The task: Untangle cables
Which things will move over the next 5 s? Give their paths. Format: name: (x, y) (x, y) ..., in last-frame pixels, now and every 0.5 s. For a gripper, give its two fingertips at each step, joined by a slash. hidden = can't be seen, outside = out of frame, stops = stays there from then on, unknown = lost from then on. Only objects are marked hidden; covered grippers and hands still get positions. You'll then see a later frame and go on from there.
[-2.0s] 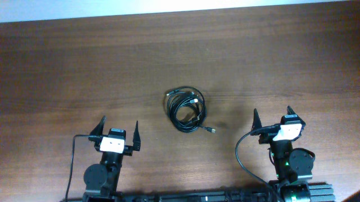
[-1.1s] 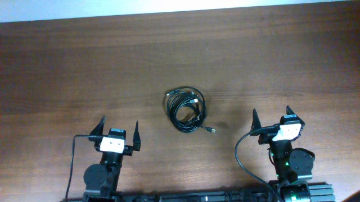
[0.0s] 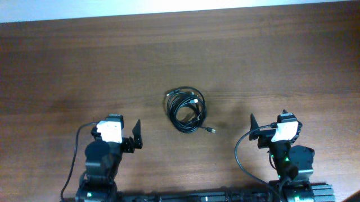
long black cable: (187, 110) (187, 110) (187, 110) (194, 107) (205, 103) (210, 100) (204, 99) (166, 105) (166, 105) (190, 94) (199, 92)
black USB cable: (186, 109) (186, 109) (186, 109) (193, 107) (205, 103) (209, 100) (202, 99) (165, 106) (165, 106) (188, 94) (196, 92)
black USB cable: (188, 112) (188, 112) (188, 112) (194, 109) (205, 106) (209, 102) (202, 100) (164, 108) (164, 108) (188, 96) (196, 94)
robot's left gripper: (110, 120)/(138, 122) (123, 100)/(149, 102) (167, 112)/(183, 110) (175, 119)/(178, 118) (178, 114)/(179, 114) (200, 101)/(200, 101) (179, 97)/(179, 97) (134, 101)/(151, 93) (171, 109)/(186, 109) (195, 85)/(195, 85) (187, 91)/(187, 91)
robot's right gripper: (253, 114)/(282, 111) (251, 108)/(280, 105) (242, 105)/(268, 101) (242, 105)/(268, 101) (240, 106)/(266, 102) (230, 104)/(242, 104) (231, 106)/(231, 106) (258, 113)/(258, 113) (257, 113)/(259, 113) (218, 94)/(223, 94) (251, 108)/(251, 108)

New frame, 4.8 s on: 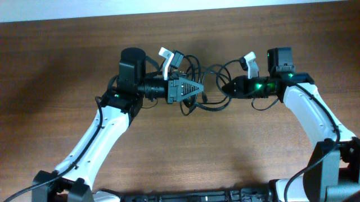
long black cable: (201, 88) (197, 98) (194, 102) (199, 103) (193, 100) (184, 97) (175, 94) (181, 101) (180, 102) (190, 91) (204, 75)
black USB cable: (198, 88) (192, 99) (188, 105) (196, 106) (190, 105) (181, 103) (172, 101) (182, 107) (181, 107) (192, 97) (207, 82)
black USB cable: (199, 90) (192, 101) (188, 106) (197, 108) (191, 107) (182, 105) (173, 103) (185, 110) (184, 109) (195, 99) (210, 83)
robot's left gripper: (202, 88)/(202, 88) (148, 100)/(148, 100) (135, 98)/(135, 98) (163, 94)/(163, 94) (181, 103)/(181, 103) (177, 103)/(177, 103) (148, 87)/(148, 87) (138, 92)/(160, 94) (115, 101)/(140, 96) (114, 101)/(141, 95) (117, 99)/(143, 93)
robot's right gripper: (223, 89)/(226, 89) (248, 111)/(249, 111) (251, 109)/(251, 109) (237, 100)/(248, 103) (201, 90)/(212, 99) (217, 93)/(222, 97) (208, 106)/(219, 107) (185, 96)/(197, 93) (171, 99)/(182, 94) (174, 103)/(174, 103) (214, 44)/(214, 44)

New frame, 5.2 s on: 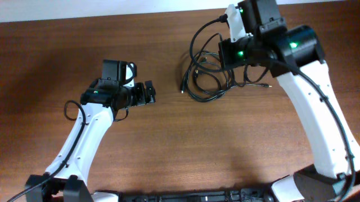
long black cable: (208, 73) (205, 73) (209, 71) (200, 73) (178, 70) (170, 70) (165, 86) (161, 80) (159, 73) (156, 68) (180, 84)
black USB cable: (210, 80) (205, 85) (206, 92) (200, 96) (182, 88) (175, 86) (159, 95) (161, 92) (160, 87) (157, 81) (160, 94)
black USB cable: (213, 80) (207, 87) (201, 96) (190, 105) (178, 95) (172, 92) (167, 106) (165, 101) (163, 96) (160, 91) (167, 105)
robot's left gripper: (129, 97)/(154, 91) (170, 73)/(187, 79) (146, 90)/(147, 89) (178, 86)/(180, 87) (161, 76)/(161, 76) (153, 60)/(154, 59) (137, 70)/(138, 70) (138, 65)/(138, 65) (150, 66)/(150, 66) (151, 57)/(151, 57) (127, 76)/(127, 76)
robot's right gripper: (222, 52)/(222, 52) (209, 23)/(209, 23) (264, 15)/(264, 15) (236, 22)/(236, 22) (255, 54)/(267, 55) (167, 96)/(177, 88) (206, 83)/(206, 83) (186, 91)/(197, 85) (160, 84)/(167, 79) (160, 77)/(160, 77) (238, 71)/(239, 71)

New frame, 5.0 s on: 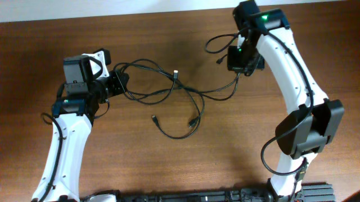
long black cable: (180, 84) (174, 102) (174, 104) (174, 89) (205, 87) (240, 81) (278, 71) (323, 81) (310, 116) (307, 127) (309, 124)
black USB cable: (160, 94) (173, 111) (173, 113) (172, 103) (186, 99) (172, 93) (139, 83) (145, 81) (158, 83) (158, 83) (163, 84)
black USB cable: (167, 105) (171, 117) (170, 118) (174, 107) (187, 109) (172, 104) (138, 94) (148, 93) (163, 95) (163, 95) (167, 96)
robot's left gripper: (127, 76)/(127, 76) (157, 78)/(168, 85) (144, 96)/(157, 97) (124, 103)/(141, 100) (135, 96)/(155, 94) (180, 98)/(190, 105) (179, 109)/(181, 110) (139, 94)/(139, 94) (154, 97)/(154, 97) stops
robot's right gripper: (238, 71)/(239, 71) (214, 72)/(226, 73) (182, 94)/(198, 89) (162, 49)/(162, 49) (244, 19)/(244, 19) (259, 19)/(259, 19) (259, 19)/(259, 19) (347, 60)/(347, 60) (326, 62)/(349, 74) (296, 106)/(307, 113) (297, 109)/(297, 109)

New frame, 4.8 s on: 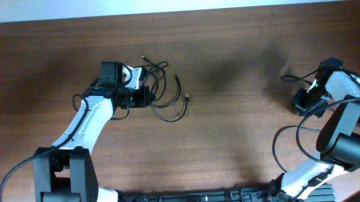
long black cable: (307, 128) (313, 117) (319, 106) (323, 106) (326, 108) stops
black USB cable: (158, 83) (171, 86) (185, 88) (196, 93) (214, 91) (258, 62) (314, 64) (323, 88) (322, 91) stops
black USB cable: (163, 95) (175, 97) (187, 98) (194, 107) (198, 115) (196, 107) (195, 103) (195, 103) (195, 103) (194, 103) (236, 95)
robot's left gripper: (154, 97)/(154, 97) (154, 99)/(154, 99) (160, 94)/(160, 94) (164, 99)/(172, 102) (163, 99)/(171, 102) (162, 101)/(171, 103) (162, 101)/(171, 104) (162, 102)/(171, 105) (140, 107)/(153, 106) (123, 110)/(138, 106) (123, 111)/(138, 106)
robot's right gripper: (295, 113)/(298, 115) (343, 34)/(343, 34) (325, 56)/(347, 71) (227, 90)/(249, 92) (226, 114)/(226, 114) outside outside (354, 50)/outside (244, 73)/(270, 79) (176, 101)/(198, 101) (203, 84)/(203, 84)

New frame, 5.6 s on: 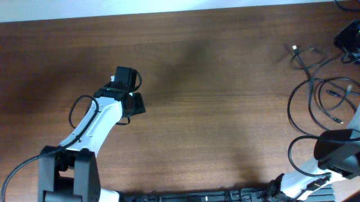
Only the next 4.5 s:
black USB cable: (322, 77) (310, 89) stops
robot's left gripper: (124, 111)/(139, 106) (133, 97)/(154, 92) (115, 133)/(134, 124) (102, 128)/(132, 126) (100, 127)/(131, 125) (100, 127)/(131, 125) (100, 128)/(131, 125) (100, 128)/(131, 125) (100, 128)/(131, 125) (93, 112)/(124, 113)
robot's right gripper: (339, 44)/(349, 53) (247, 39)/(271, 47) (244, 97)/(273, 96) (257, 99)/(290, 97) (248, 101)/(277, 100) (269, 106)/(305, 103) (262, 104)/(296, 98) (252, 110)/(282, 108) stops

